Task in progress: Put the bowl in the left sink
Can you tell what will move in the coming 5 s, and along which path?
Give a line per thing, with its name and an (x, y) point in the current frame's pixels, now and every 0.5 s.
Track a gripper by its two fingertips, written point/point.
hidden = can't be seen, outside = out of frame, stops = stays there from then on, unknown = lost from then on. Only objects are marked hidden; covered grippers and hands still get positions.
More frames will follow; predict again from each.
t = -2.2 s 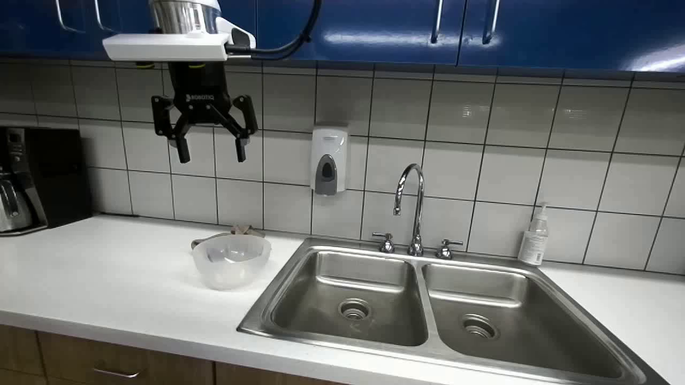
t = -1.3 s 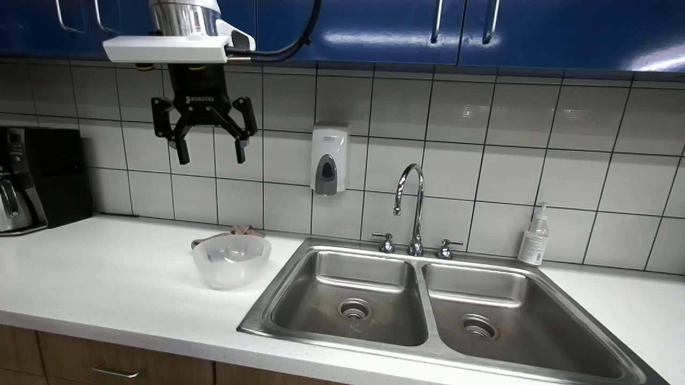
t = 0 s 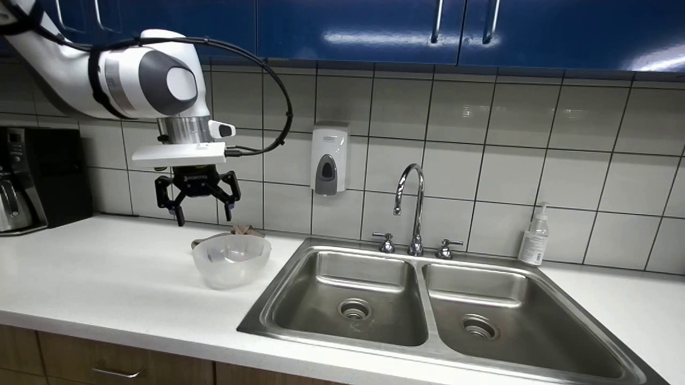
translucent plastic bowl: (231, 261) (231, 261) (231, 261) (231, 261) (231, 261) (231, 261) (232, 261) (237, 260) (245, 255) (254, 249) (264, 242)
gripper: (228, 219)/(184, 225) (224, 231)/(183, 238) (221, 242)/(182, 250) (221, 256)/(183, 265) (222, 261)/(184, 272) (223, 262)/(186, 273) (221, 263)/(189, 272) (211, 265)/(201, 268) (207, 264)/(205, 265) (214, 259)/(212, 260) (226, 243)/(224, 243)

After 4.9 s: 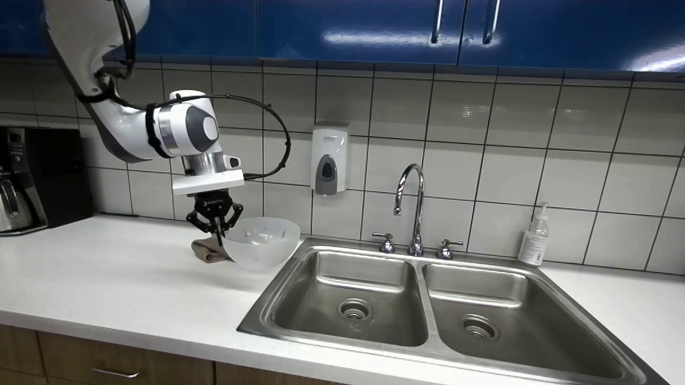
translucent plastic bowl: (261, 244) (284, 235) (312, 237) (338, 247) (359, 261) (365, 279) (367, 291) (366, 301) (365, 307) stops
gripper: (224, 245)/(222, 245) (248, 235)/(246, 235) (275, 233)/(273, 234) (301, 244)/(299, 244) (324, 256)/(323, 256) (329, 273)/(327, 273) (334, 285)/(333, 285) (333, 295)/(332, 295) (336, 300)/(328, 300) (350, 294)/(326, 294) (368, 277)/(339, 276)

